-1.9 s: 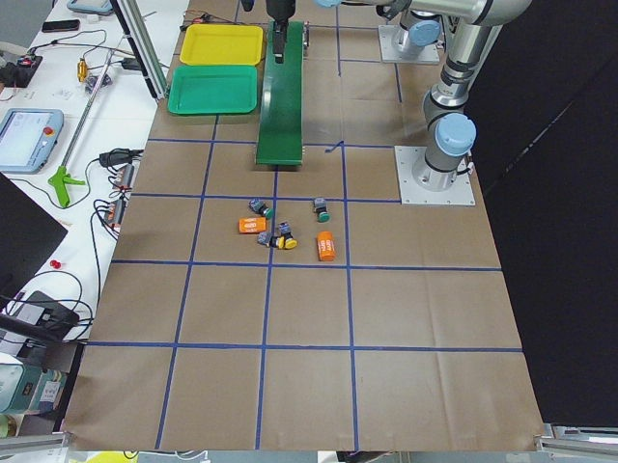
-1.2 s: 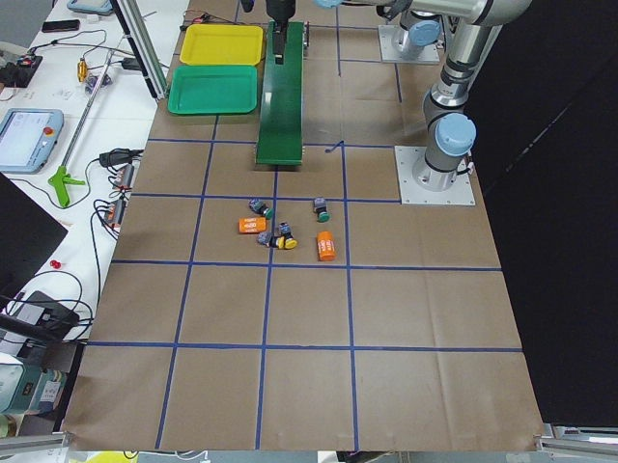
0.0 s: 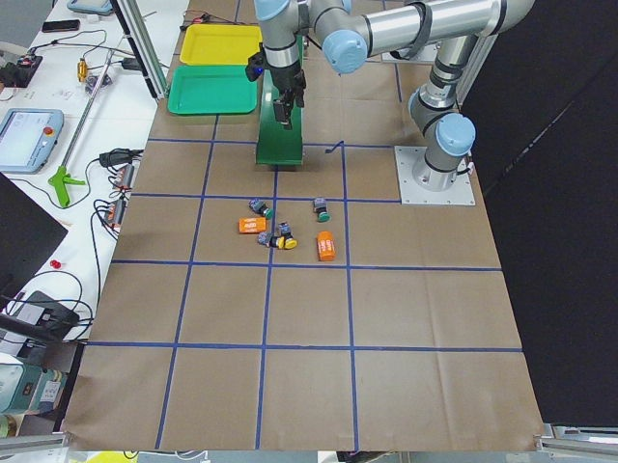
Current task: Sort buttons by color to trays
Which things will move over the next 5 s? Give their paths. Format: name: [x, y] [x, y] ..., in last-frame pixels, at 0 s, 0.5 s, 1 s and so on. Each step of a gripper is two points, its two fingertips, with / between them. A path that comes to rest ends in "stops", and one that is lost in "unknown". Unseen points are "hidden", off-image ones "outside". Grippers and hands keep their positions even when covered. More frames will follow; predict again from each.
green push button: [321, 209] [321, 209] [321, 209] [321, 209] [321, 209] [317, 206] [311, 200] [302, 187] [292, 168] [282, 149] [277, 134]
robot's left gripper: [289, 130]/[301, 109] [293, 174]/[312, 154] [289, 190]/[314, 179] [298, 202]/[323, 192] [305, 211]/[329, 201] [306, 212]/[326, 204] [305, 205]/[315, 202] [286, 173]/[298, 171] [273, 142]/[284, 141] [273, 136]/[284, 136] [267, 135]/[286, 134]

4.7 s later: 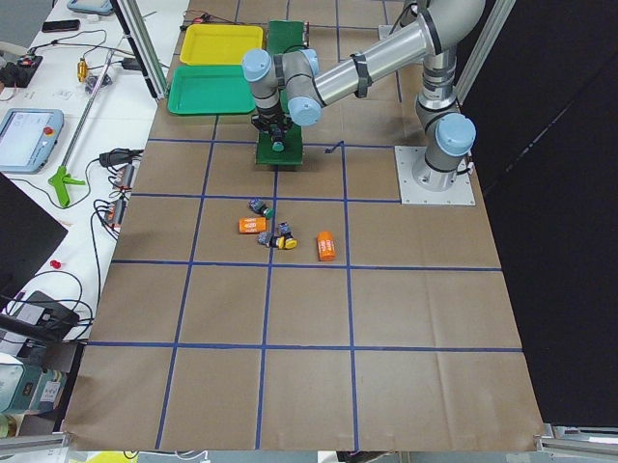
green push button: [277, 140] [278, 130] [278, 120] [279, 111] [279, 102] [280, 93] [280, 87] hidden hidden hidden hidden
green push button: [261, 208] [261, 208] [261, 208] [261, 208] [261, 208] [260, 208] [259, 201] [260, 175] [262, 148] [267, 141] [273, 136]
robot's left gripper: [273, 136]/[284, 136] [260, 138]/[285, 134] [245, 166]/[269, 154] [243, 195]/[263, 178] [250, 212]/[268, 194] [252, 217]/[267, 202] [254, 210]/[262, 202] [254, 180]/[264, 174] [258, 148]/[269, 147] [271, 136]/[283, 136] [275, 136]/[289, 135]
robot's right gripper: outside outside outside outside [310, 6]/[288, 6] [307, 14]/[284, 14] [301, 35]/[279, 34] [292, 62]/[270, 60] [292, 67]/[271, 66] [290, 62]/[272, 60] [284, 53]/[275, 52]

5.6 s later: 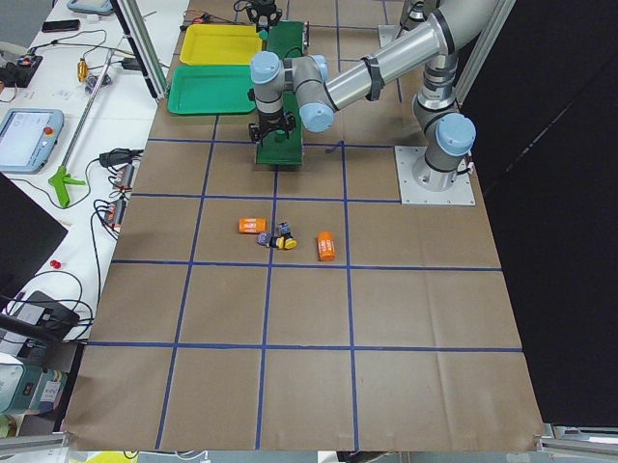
green push button: [263, 29] [243, 51] [239, 73] [242, 89] hidden hidden hidden [242, 89] stops
green push button: [279, 130] hidden hidden [283, 96] [284, 86] [284, 76] [285, 69] hidden hidden [283, 41] [277, 31]
orange cylinder: [252, 225] [252, 225] [252, 225] [253, 219] [255, 199] [257, 179] [260, 156] [266, 133] [274, 131] [280, 127] [282, 117]
robot's left gripper: [263, 145]/[286, 138] [249, 184]/[270, 170] [243, 223]/[258, 203] [245, 236]/[256, 215] [248, 235]/[255, 221] [248, 209]/[255, 198] [252, 159]/[264, 152] [259, 134]/[273, 132] [270, 135]/[283, 134] [264, 135]/[288, 132] [254, 164]/[279, 156]
robot's right gripper: [269, 35]/[260, 33] [246, 53]/[236, 52] [244, 79]/[234, 78] [251, 64]/[229, 59] [272, 29]/[249, 27] [294, 27]/[272, 27] [297, 47]/[275, 46] [299, 57]/[277, 55] [299, 56]/[279, 55] [294, 49]/[281, 49] [286, 38]/[277, 38]

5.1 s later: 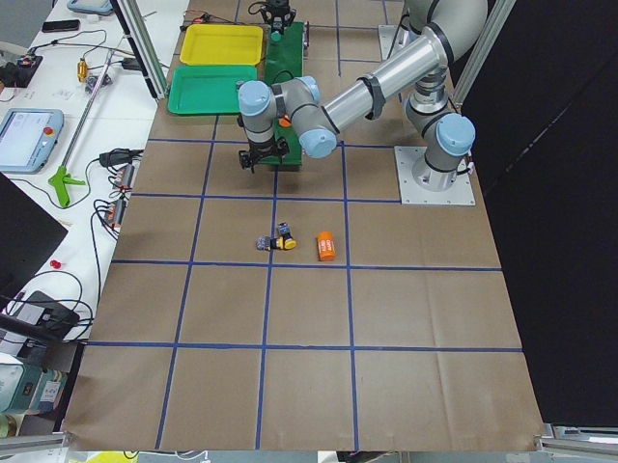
green push button: [276, 30] [252, 37] [225, 56] [226, 89] stops
orange cylinder: [282, 116] hidden [284, 94] [285, 86] [285, 78] [286, 69] [286, 60] [287, 52] [287, 45] [288, 39] [288, 32]
yellow push button: [269, 243] [269, 243] [269, 243] [269, 243] [266, 233] [263, 223] [268, 185] [273, 146] [277, 128] [280, 126] hidden
robot's left gripper: [254, 170]/[279, 162] [250, 219]/[272, 204] [250, 250]/[266, 230] [256, 253]/[269, 233] [261, 248]/[267, 238] [254, 230]/[261, 221] [249, 170]/[260, 165] [263, 131]/[274, 131] [274, 129]/[285, 130] [265, 131]/[289, 130] [266, 175]/[291, 166]
robot's right gripper: [284, 36]/[275, 35] [255, 35]/[246, 33] [231, 62]/[222, 60] [233, 74]/[217, 72] [247, 48]/[224, 45] [278, 20]/[255, 20] [298, 11]/[275, 11] stops

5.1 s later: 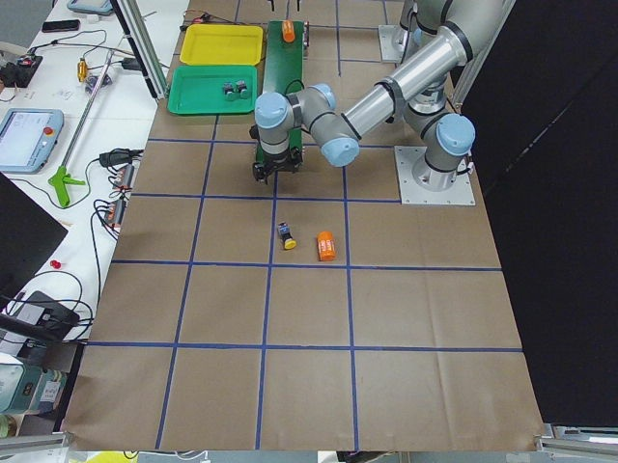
orange cylinder: [288, 31] [288, 24] [289, 17] hidden hidden hidden hidden hidden hidden [286, 14] [286, 14]
yellow push button: hidden hidden [283, 90] [283, 84] [284, 76] hidden hidden hidden [279, 34] [257, 32] [243, 38]
yellow push button: [287, 236] [287, 236] [287, 236] [287, 225] [287, 208] [285, 182] [284, 156] [283, 136] hidden [285, 109] [285, 104]
robot's left gripper: [267, 182]/[291, 172] [269, 224]/[294, 213] [269, 231]/[294, 222] [276, 230]/[287, 226] [278, 204]/[287, 201] [274, 155]/[283, 154] [280, 131]/[289, 131] [271, 129]/[290, 128] [273, 154]/[298, 148] [302, 204]/[328, 193] [306, 227]/[333, 220]
robot's right gripper: [299, 12]/[277, 12] [300, 14]/[277, 14] [296, 25]/[274, 24] [290, 47]/[268, 44] [289, 68]/[267, 65] [290, 70]/[269, 68] [293, 61]/[273, 60] [290, 54]/[278, 54] [286, 41]/[277, 40] [264, 34]/[255, 33] [248, 43]/[239, 43]

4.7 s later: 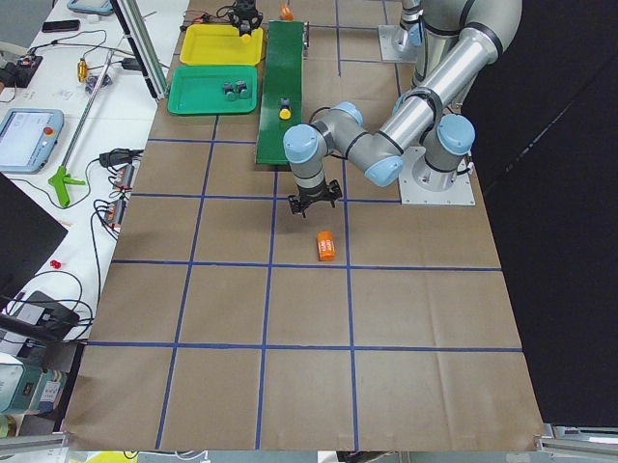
yellow push button: [245, 32] [242, 43] [239, 50] stops
yellow push button: [285, 109] [285, 100] [286, 91] [286, 82] [287, 73] hidden hidden hidden hidden [280, 27] [259, 12]
orange cylinder: [325, 246] [325, 246] [323, 243] [317, 234] [310, 225] [300, 200] [289, 166] [278, 131] [278, 130] [279, 129] [280, 118]
robot's left gripper: [305, 215]/[332, 206] [310, 239]/[337, 234] [320, 250]/[346, 246] [318, 248]/[340, 245] [310, 241]/[325, 240] [283, 183]/[298, 182] [276, 139]/[290, 138] [273, 131]/[286, 131] [272, 133]/[286, 134] [268, 130]/[290, 130] [273, 109]/[299, 103]
robot's right gripper: [252, 38]/[243, 37] [248, 43]/[236, 42] [253, 28]/[232, 24] [276, 19]/[253, 15] [295, 38]/[272, 37] [299, 55]/[277, 55] [298, 52]/[277, 51] [298, 50]/[278, 50] [292, 46]/[284, 45] [289, 32]/[282, 32] [270, 12]/[262, 11]

